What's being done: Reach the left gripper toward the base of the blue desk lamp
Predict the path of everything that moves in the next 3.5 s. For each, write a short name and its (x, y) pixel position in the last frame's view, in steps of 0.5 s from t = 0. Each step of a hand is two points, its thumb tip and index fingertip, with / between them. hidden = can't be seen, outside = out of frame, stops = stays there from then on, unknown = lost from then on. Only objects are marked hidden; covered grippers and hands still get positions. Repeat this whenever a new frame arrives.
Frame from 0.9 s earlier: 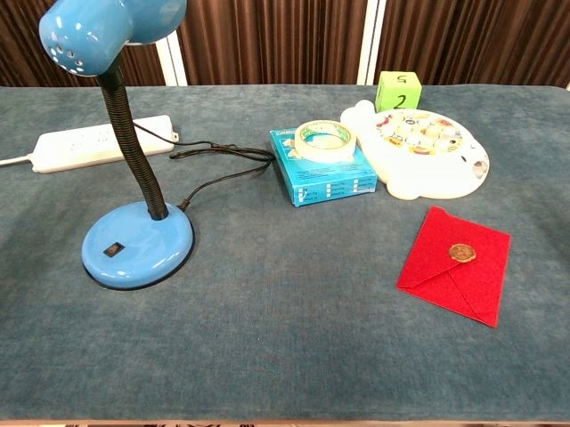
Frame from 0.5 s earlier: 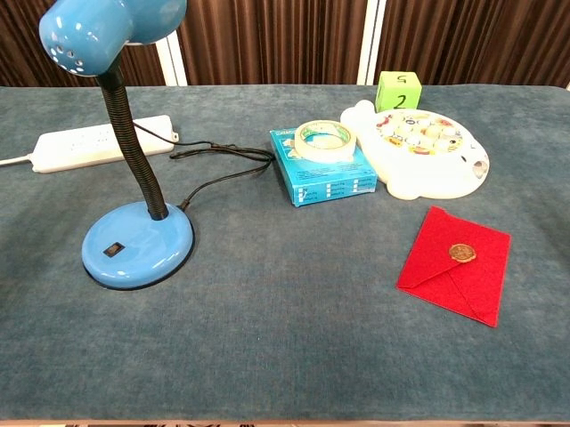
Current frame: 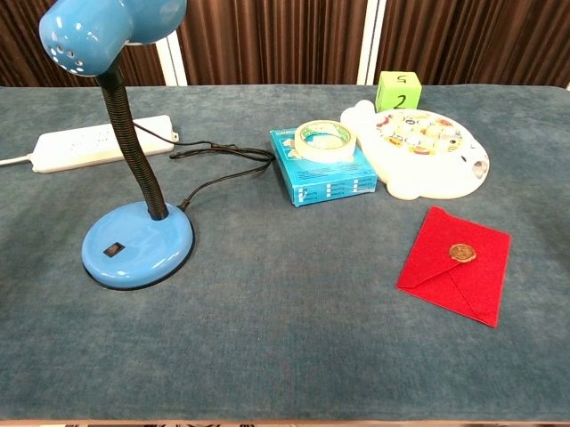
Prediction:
left robot hand: outside outside (0, 252)/(60, 190) (18, 266)/(79, 211) (45, 282)/(106, 234) (62, 293)/(122, 245) (69, 293)/(126, 245) (33, 231)/(83, 165)

